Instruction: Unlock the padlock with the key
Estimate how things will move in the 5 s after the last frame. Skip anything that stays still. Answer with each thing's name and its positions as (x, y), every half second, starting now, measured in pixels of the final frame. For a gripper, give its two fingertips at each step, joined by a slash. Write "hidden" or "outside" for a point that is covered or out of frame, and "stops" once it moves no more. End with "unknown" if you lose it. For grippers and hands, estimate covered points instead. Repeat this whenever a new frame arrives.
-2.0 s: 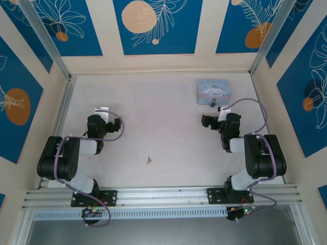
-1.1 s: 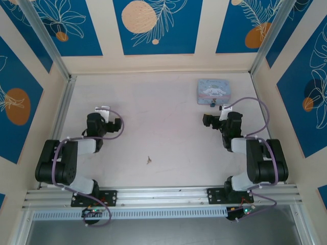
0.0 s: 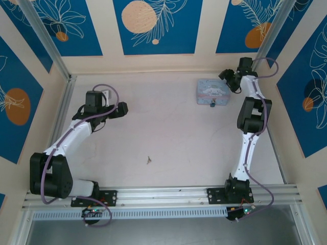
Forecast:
light blue tin box: (213, 92) (183, 103) (169, 110) (168, 112) (166, 113) (165, 115) (164, 116) stops
small blue padlock: (213, 103) (182, 115) (167, 122) (165, 123) (166, 126) (165, 128) (163, 129) hidden hidden hidden hidden
robot's left gripper: (109, 111)/(125, 108) (120, 108)/(136, 106) (131, 103)/(146, 100) (151, 105)/(165, 104) (151, 116)/(165, 114) (147, 122)/(161, 119) (137, 115)/(153, 112) (116, 119)/(133, 115) (104, 128)/(119, 120) (106, 126)/(121, 117) (107, 126)/(121, 117)
robot's right gripper: (220, 77)/(228, 86) (194, 93)/(200, 98) (184, 108)/(194, 114) (186, 102)/(194, 108) (178, 104)/(184, 109) (169, 107)/(180, 115) (179, 101)/(193, 110) (158, 139)/(170, 140) (146, 153)/(156, 154) (144, 156)/(153, 157) (145, 159)/(152, 160)

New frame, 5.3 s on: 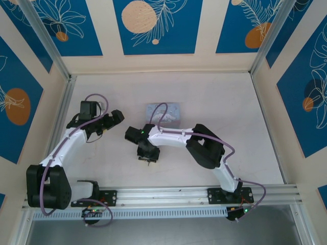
small metal keys on a ring: (149, 162) (151, 161) (158, 146) (164, 122) (164, 111) (164, 109) (163, 108) (163, 108) (164, 109) (166, 109) (168, 108)
robot's left gripper: (108, 127)/(122, 118) (108, 127)/(122, 118) (115, 124)/(126, 115) (132, 120)/(140, 109) (148, 113)/(152, 104) (155, 112)/(157, 106) (161, 113)/(162, 109) (162, 111)/(162, 110) (162, 110)/(162, 110) (164, 105)/(164, 105) (165, 109)/(165, 109)
robot's right gripper: (146, 160)/(152, 161) (150, 160)/(150, 160) (159, 143)/(159, 143) (165, 119)/(165, 119) (167, 109)/(167, 109) (165, 107)/(165, 107) (165, 107)/(165, 107) (165, 106)/(165, 106) (172, 104)/(175, 111) (182, 99)/(186, 103) (175, 102)/(178, 105)

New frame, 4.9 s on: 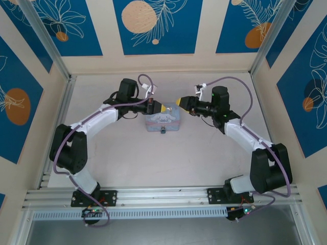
small metal keys on a ring: (168, 109) (168, 107) (167, 108) (162, 111) (160, 107) (157, 107) (156, 107) (154, 104) (152, 101) (150, 98) (150, 97)
robot's left gripper: (165, 109)/(165, 109) (165, 108)/(165, 108) (165, 108)/(165, 108) (156, 109)/(161, 101) (158, 110)/(161, 102) (160, 109)/(162, 104) (161, 107)/(161, 107) (157, 99)/(157, 99) (150, 99)/(151, 99) (149, 93)/(149, 93) (149, 92)/(149, 92)
robot's right gripper: (176, 102)/(179, 105) (169, 107)/(171, 108) (169, 107)/(169, 107) (165, 111)/(165, 111) (162, 105)/(163, 105) (161, 106)/(161, 106) (159, 108)/(165, 104) (175, 97)/(182, 101) (165, 95)/(167, 103) (157, 89)/(158, 96) (152, 91)/(152, 96)

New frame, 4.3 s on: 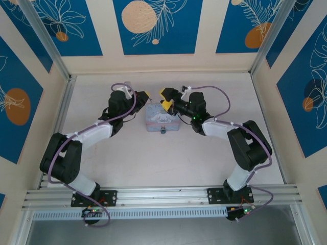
small metal keys on a ring: (150, 99) (150, 98) (150, 96) (150, 96) (151, 97) (154, 101) (156, 106) stops
robot's left gripper: (149, 95)/(149, 95) (149, 92)/(149, 92) (149, 91)/(149, 91) (149, 91)/(149, 91) (148, 92)/(148, 92) (140, 98)/(145, 92) (151, 107)/(156, 103) (154, 107)/(156, 105) (155, 106)/(156, 105) (155, 105)/(155, 105) (152, 103)/(152, 103)
robot's right gripper: (160, 92)/(161, 101) (153, 91)/(154, 96) (151, 92)/(151, 95) (150, 96)/(150, 97) (152, 97)/(152, 97) (155, 100)/(155, 101) (158, 108)/(158, 109) (158, 109)/(158, 110) (158, 109)/(158, 109) (158, 109)/(158, 109) (163, 99)/(165, 103)

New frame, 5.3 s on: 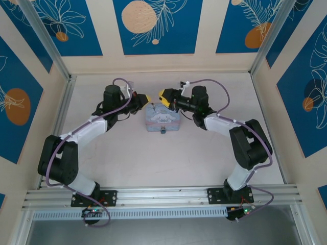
small metal keys on a ring: (153, 105) (151, 99) (151, 99) (150, 99) (150, 99) (158, 104) (167, 110) (173, 114) (173, 112) (173, 109) (174, 109)
robot's left gripper: (150, 99)/(150, 99) (149, 94)/(149, 94) (148, 94)/(148, 94) (148, 94)/(148, 94) (147, 93)/(147, 93) (141, 99)/(147, 92) (139, 118)/(151, 114) (150, 135)/(163, 135) (158, 132)/(171, 132) (157, 125)/(170, 128) (157, 126)/(170, 130)
robot's right gripper: (159, 94)/(160, 98) (152, 94)/(153, 98) (151, 96)/(151, 98) (151, 97)/(151, 99) (151, 98)/(151, 98) (156, 102)/(156, 103) (171, 110)/(171, 110) (174, 113)/(174, 114) (175, 111)/(175, 111) (175, 108)/(175, 108) (175, 108)/(175, 108)

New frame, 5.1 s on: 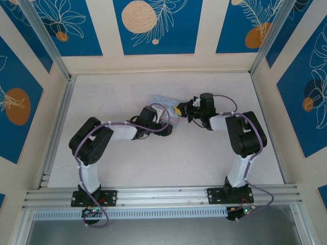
robot's left gripper: (158, 125)/(171, 129) (165, 125)/(177, 128) (165, 127)/(176, 126) (165, 126)/(174, 123) (165, 126)/(173, 122) (163, 127)/(169, 125) (166, 127)/(169, 125) (167, 126)/(170, 125) (166, 125)/(171, 122) (170, 125)/(174, 123) (168, 124)/(172, 121)

